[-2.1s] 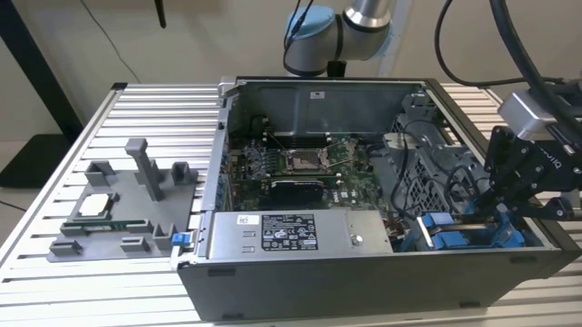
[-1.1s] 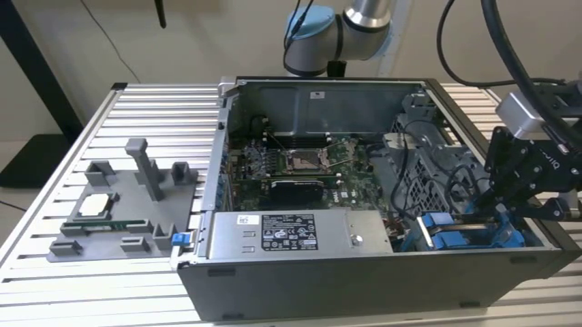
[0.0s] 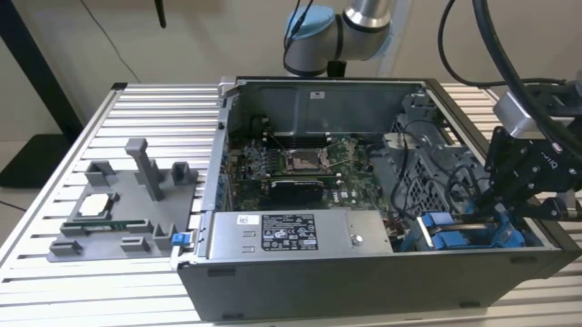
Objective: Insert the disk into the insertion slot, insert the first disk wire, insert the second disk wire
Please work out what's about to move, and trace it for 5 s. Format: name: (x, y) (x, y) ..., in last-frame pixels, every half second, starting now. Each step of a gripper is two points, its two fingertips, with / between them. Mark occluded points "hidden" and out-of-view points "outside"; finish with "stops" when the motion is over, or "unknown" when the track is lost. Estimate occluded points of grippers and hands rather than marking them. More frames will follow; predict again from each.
gripper: (482, 208)/(482, 208) (481, 209)/(481, 209) (480, 210)/(480, 210) (480, 211)/(480, 211) (473, 180)/(501, 235) (472, 180)/(501, 235) (474, 178)/(503, 233) (480, 169)/(511, 225) (485, 162)/(517, 219) (488, 159)/(520, 215) (488, 159)/(521, 215)

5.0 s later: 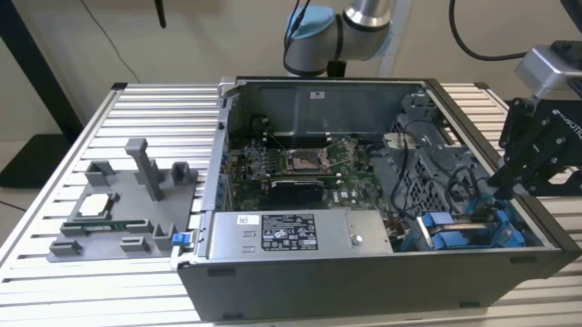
gripper: (488, 159)/(521, 215) (490, 159)/(524, 215) (494, 158)/(528, 214) (499, 157)/(534, 213) (499, 156)/(534, 211) (498, 155)/(533, 209) (497, 154)/(532, 208) (497, 155)/(533, 209) (497, 157)/(532, 211) (499, 168)/(523, 204) (505, 189)/(505, 189)

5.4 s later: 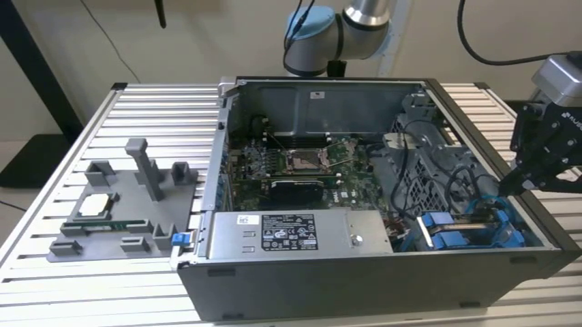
black disk cable: (467, 183) (467, 182) (467, 180) (466, 178) (461, 178) (457, 178) (455, 179) (454, 180) stops
gripper: (505, 189)/(505, 189) (507, 187)/(507, 187) (510, 182)/(510, 182) (507, 178)/(507, 178) (494, 178)/(494, 178) (481, 179)/(481, 179) (473, 181)/(473, 181) (470, 184)/(470, 184) (472, 189)/(472, 189) (473, 192)/(473, 192) (474, 195)/(474, 195)

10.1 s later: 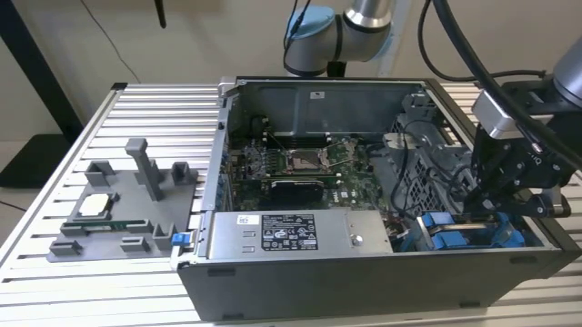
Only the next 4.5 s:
gripper: (472, 206)/(472, 206) (472, 207)/(472, 207) (473, 207)/(473, 207) (473, 207)/(473, 207) (473, 208)/(473, 208) (472, 208)/(472, 208) (472, 209)/(472, 209) (471, 210)/(471, 210) (470, 211)/(470, 211) (463, 181)/(489, 236)

